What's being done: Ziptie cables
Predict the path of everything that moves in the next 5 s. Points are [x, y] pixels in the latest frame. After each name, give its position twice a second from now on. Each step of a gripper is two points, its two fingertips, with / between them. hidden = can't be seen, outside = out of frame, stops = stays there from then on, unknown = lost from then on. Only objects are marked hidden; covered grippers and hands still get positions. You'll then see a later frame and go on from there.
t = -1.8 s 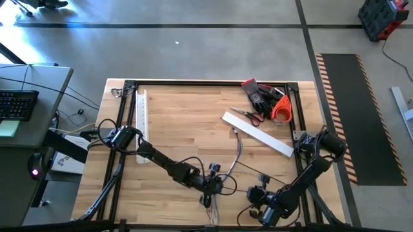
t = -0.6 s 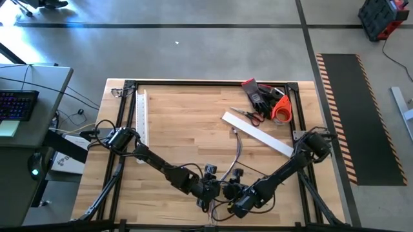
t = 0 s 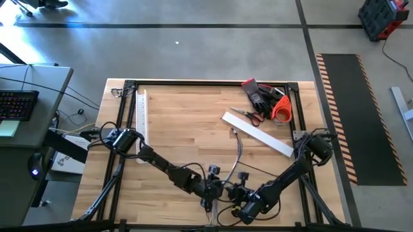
robot's right gripper: [226, 188]/[226, 188] [227, 188]/[227, 188] [237, 190]/[237, 190] [229, 193]/[231, 186] [225, 188]/[226, 187] [239, 194]/[239, 194] [242, 192]/[242, 190] [225, 193]/[225, 188] [224, 191]/[224, 189] stops

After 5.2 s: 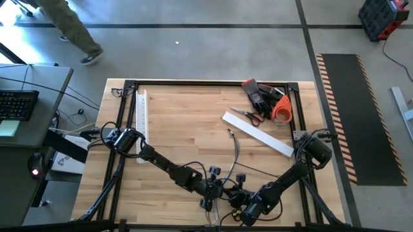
robot's left gripper: [221, 190]/[221, 190] [221, 190]/[221, 190] [220, 190]/[220, 190] [221, 190]/[221, 190] [220, 189]/[220, 191] [219, 190]/[219, 190] [218, 190]/[218, 190] [218, 190]/[218, 190] [218, 190]/[218, 190] [217, 190]/[217, 190] [212, 178]/[212, 184]
robot's right gripper: [223, 190]/[223, 189] [233, 192]/[233, 192] [230, 194]/[230, 192] [226, 192]/[226, 189] [226, 190]/[226, 190] [227, 191]/[227, 191] [232, 192]/[232, 192] [222, 193]/[222, 188] [221, 191]/[221, 190] [229, 193]/[229, 193] [229, 197]/[230, 192]

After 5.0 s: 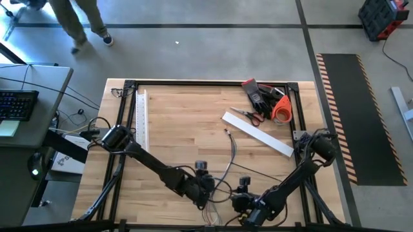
white slotted cable duct: [142, 126] [142, 126] [141, 125] [151, 124] [185, 139] [185, 139] [186, 138] [186, 136] [187, 135] [190, 148] [190, 148]
robot's left gripper: [212, 178]/[212, 184] [165, 146]/[170, 150] [146, 137]/[154, 139] [156, 142]/[160, 144] [181, 159]/[182, 159] [195, 158]/[195, 159] [192, 143]/[192, 146] [195, 139]/[195, 143] [193, 131]/[193, 136] [197, 148]/[197, 148] [192, 137]/[192, 143]
robot's right gripper: [229, 197]/[230, 192] [232, 202]/[232, 193] [231, 201]/[232, 192] [231, 201]/[232, 192] [236, 201]/[236, 193] [236, 199]/[236, 190] [235, 198]/[235, 189] [235, 198]/[235, 189] [235, 198]/[235, 189] [235, 198]/[236, 190] [234, 186]/[231, 178]

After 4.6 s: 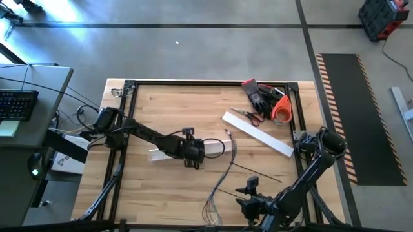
bundle of grey cables: [223, 177] [223, 177] [223, 177] [214, 176] [205, 174] [206, 179] [207, 183] [207, 188] [204, 191] [200, 188] [195, 176]
black zip tie: [257, 172] [257, 173] [258, 173] [246, 186] [235, 199] [233, 201] [232, 204] [230, 206] [225, 208] [220, 205] [210, 199]
black zip tie: [241, 197] [241, 198] [242, 199] [221, 200] [199, 201] [199, 206] [198, 211] [197, 216] [195, 217] [191, 211] [180, 200]
robot's left gripper: [196, 144]/[196, 145] [191, 138]/[192, 144] [196, 172]/[197, 177] [173, 171]/[174, 174] [182, 178]/[183, 184] [184, 174]/[187, 182] [183, 182]/[183, 183] [177, 197]/[177, 197] [175, 199]/[175, 199] [177, 190]/[177, 190] [170, 171]/[170, 171]
robot's right gripper: [236, 198]/[235, 190] [232, 183]/[229, 176] [225, 181]/[223, 176] [202, 173]/[202, 173] [200, 176]/[200, 176] [200, 181]/[201, 175] [218, 181]/[217, 175] [232, 170]/[228, 162] [226, 173]/[221, 167] [227, 170]/[227, 170] [231, 159]/[231, 159]

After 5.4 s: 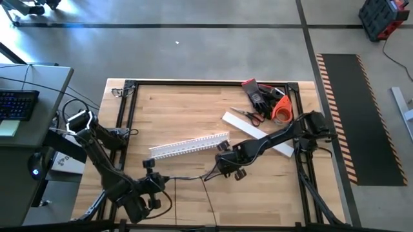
bundle of grey cables: [195, 177] [194, 172] [190, 159] [187, 146] stops
black zip tie: [210, 200] [209, 196] [207, 182] [206, 168] [209, 166] [208, 167] [207, 166] [208, 164] [207, 165] [200, 168] [204, 163]
black zip tie: [176, 203] [174, 199] [171, 189] [173, 180] [176, 177] stops
robot's left gripper: [169, 178]/[169, 178] [169, 178]/[169, 178] [161, 162]/[161, 162] [160, 153]/[160, 153] [156, 150]/[157, 154] [163, 158]/[164, 163] [169, 167]/[170, 171] [168, 163]/[170, 166] [164, 161]/[166, 164] [175, 173]/[176, 176] [189, 168]/[190, 171]
robot's right gripper: [225, 165]/[223, 161] [227, 161]/[227, 160] [229, 147]/[229, 147] [230, 131]/[230, 131] [231, 131]/[231, 131] [231, 132]/[231, 132] [231, 134]/[231, 132] [228, 136]/[228, 128] [207, 156]/[208, 150] [200, 162]/[201, 156] [202, 170]/[202, 165]

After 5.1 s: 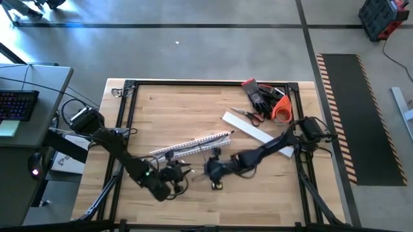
robot's left gripper: [191, 166]/[192, 169] [184, 175]/[185, 179] [185, 189]/[186, 192] [190, 190]/[191, 194] [190, 190]/[191, 193] [191, 189]/[191, 193] [191, 189]/[192, 192] [191, 189]/[192, 192] [192, 187]/[193, 191] [194, 180]/[196, 183] [194, 180]/[195, 183]
robot's right gripper: [203, 173]/[203, 167] [206, 187]/[207, 181] [195, 196]/[196, 189] [199, 160]/[202, 155] [202, 159]/[202, 158] [201, 157]/[201, 156] [200, 158]/[200, 158] [202, 157]/[205, 153] [200, 159]/[200, 158] [199, 157]/[199, 157] [201, 155]/[201, 155]

